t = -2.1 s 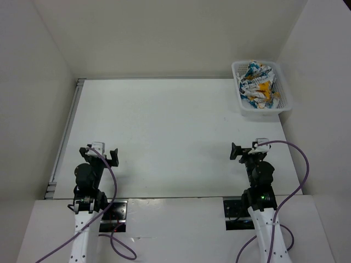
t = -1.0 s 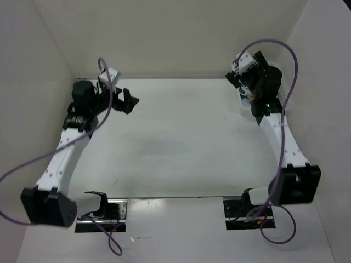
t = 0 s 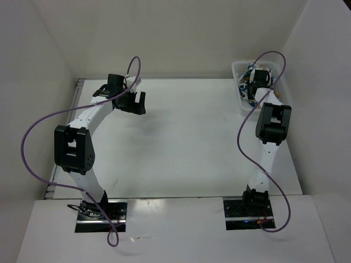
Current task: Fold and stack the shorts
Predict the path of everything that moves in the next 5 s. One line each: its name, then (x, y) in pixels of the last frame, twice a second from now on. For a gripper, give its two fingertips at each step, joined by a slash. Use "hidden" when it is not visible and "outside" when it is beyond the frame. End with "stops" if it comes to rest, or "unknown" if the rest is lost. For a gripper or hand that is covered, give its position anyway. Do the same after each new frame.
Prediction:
patterned white, teal and yellow shorts: (258, 87) (257, 78) (225, 51) (184, 97) (173, 123) (172, 123) (160, 115) (129, 103) (149, 141) (151, 141) (151, 140)
robot's left gripper: (131, 109)/(145, 112) (130, 106)/(145, 110) (115, 93)/(132, 98) (101, 92)/(120, 95) (106, 109)/(123, 112) (97, 120)/(115, 122) (99, 123)/(117, 125) (91, 103)/(110, 105) (115, 133)/(132, 137) (132, 158)/(145, 164) (139, 163)/(141, 164)
robot's right gripper: (251, 97)/(254, 97) (260, 77)/(260, 77) outside (197, 102)/(209, 102) (170, 126)/(178, 111) (160, 145)/(164, 132) (151, 119)/(151, 119) (160, 81)/(160, 81) (192, 134)/(199, 124) (208, 126)/(216, 117) (208, 130)/(217, 122)

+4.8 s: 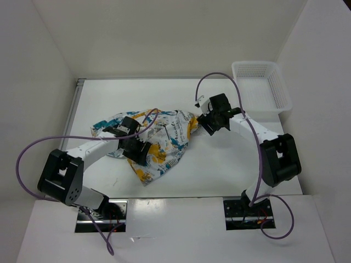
patterned white, teal and yellow shorts: (151, 141) (151, 137) (144, 133) (144, 133) (144, 126) (146, 101) (163, 106) (164, 123) (164, 128) (162, 114) (148, 85)
robot's left gripper: (136, 159)/(145, 164) (140, 137)/(140, 137) (128, 119)/(128, 119) (127, 119)/(127, 119) (126, 118)/(126, 118) (100, 61)/(100, 61) (116, 136)/(120, 137) (107, 163)/(120, 168) (113, 164)/(122, 168) (113, 138)/(113, 138) (75, 61)/(75, 61)
robot's right gripper: (208, 131)/(216, 122) (204, 132)/(213, 123) (196, 132)/(205, 124) (194, 129)/(204, 122) (196, 120)/(196, 120) (201, 63)/(201, 63) (202, 132)/(202, 132) (206, 150)/(206, 150) (208, 153)/(208, 153) (203, 138)/(203, 138) (202, 67)/(202, 67)

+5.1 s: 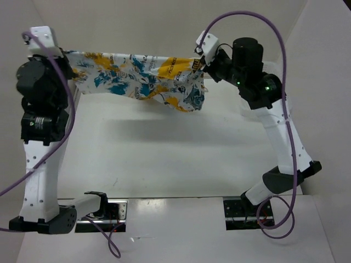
patterned white, teal and yellow shorts: (145, 78) (149, 106) (159, 127) (163, 133) (163, 133) (162, 133) (162, 133) (160, 110) (210, 78) (217, 113) (218, 120)
robot's left gripper: (62, 51)/(62, 51) (35, 18)/(35, 18) (110, 66)/(110, 66) (122, 84)/(122, 84) (122, 89)/(122, 89) (122, 89)/(122, 89) (121, 89)/(121, 89) (92, 64)/(92, 64) (89, 50)/(89, 50) (142, 114)/(149, 117) (171, 93)/(182, 99)
robot's right gripper: (203, 63)/(203, 63) (218, 79)/(218, 79) (207, 88)/(207, 88) (203, 98)/(213, 96) (193, 100)/(201, 100) (188, 99)/(196, 99) (191, 98)/(192, 98) (199, 70)/(199, 70) (215, 30)/(215, 30) (213, 111)/(213, 111) (234, 137)/(234, 137)

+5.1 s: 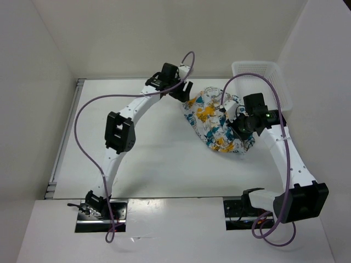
patterned white, teal and yellow shorts: (218, 121) (219, 122) (217, 123) (210, 121) (203, 119) (203, 119) (203, 119) (203, 119) (203, 120) (190, 107) (159, 79)
robot's left gripper: (179, 93)/(189, 99) (194, 89)/(206, 97) (201, 105)/(201, 105) (169, 112)/(169, 112) (163, 111)/(170, 115) (165, 109)/(173, 112) (162, 108)/(169, 112) (164, 113)/(167, 114) (165, 114)/(165, 114) (145, 76)/(145, 76) (78, 20)/(78, 20)
robot's right gripper: (235, 137)/(235, 137) (235, 144)/(235, 144) (234, 144)/(234, 144) (230, 138)/(230, 138) (229, 136)/(229, 136) (229, 136)/(229, 136) (229, 137)/(229, 137) (229, 137)/(229, 137) (230, 137)/(230, 137) (230, 100)/(230, 100) (235, 65)/(235, 65)

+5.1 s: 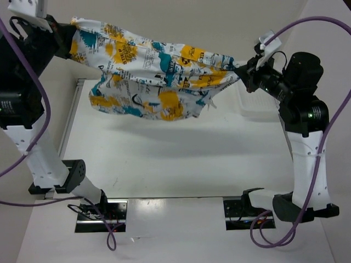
patterned white, teal and yellow shorts: (152, 73) (164, 143) (167, 164) (167, 164) (167, 164) (167, 164) (167, 157) (164, 131) (154, 80) (153, 91) (171, 116)
robot's left gripper: (75, 25)/(75, 25) (129, 116)/(129, 116) (145, 147)/(150, 149) (138, 130)/(144, 133) (130, 137)/(137, 139) (133, 143)/(138, 144) (138, 145)/(138, 145) (112, 78)/(112, 78) (69, 36)/(69, 36) (71, 13)/(71, 13) (130, 62)/(130, 62)
robot's right gripper: (235, 69)/(235, 69) (219, 125)/(219, 125) (218, 138)/(218, 138) (218, 137)/(218, 137) (219, 137)/(219, 137) (219, 137)/(219, 137) (219, 137)/(219, 137) (225, 90)/(225, 90) (234, 64)/(234, 64) (223, 57)/(223, 57) (216, 79)/(216, 79)

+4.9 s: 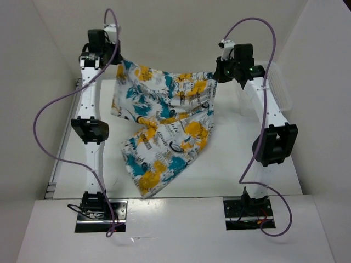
patterned white, teal and yellow shorts: (163, 123) (177, 113) (178, 121) (179, 127) (180, 131) (180, 133) (180, 133) (175, 128) (172, 124) stops
robot's left gripper: (122, 57)/(122, 57) (132, 62)/(132, 62) (133, 112)/(133, 112) (133, 130)/(133, 130) (136, 156)/(138, 156) (138, 129)/(145, 131) (147, 123)/(152, 124) (133, 113)/(139, 114) (129, 112)/(135, 113) (132, 112)/(138, 113) (130, 119)/(136, 120)
robot's right gripper: (214, 77)/(214, 77) (218, 80)/(218, 80) (226, 99)/(226, 99) (228, 113)/(228, 113) (227, 135)/(235, 128) (221, 110)/(227, 104) (206, 121)/(206, 121) (211, 111)/(211, 111) (205, 86)/(205, 86) (204, 122)/(204, 122) (204, 127)/(204, 127)

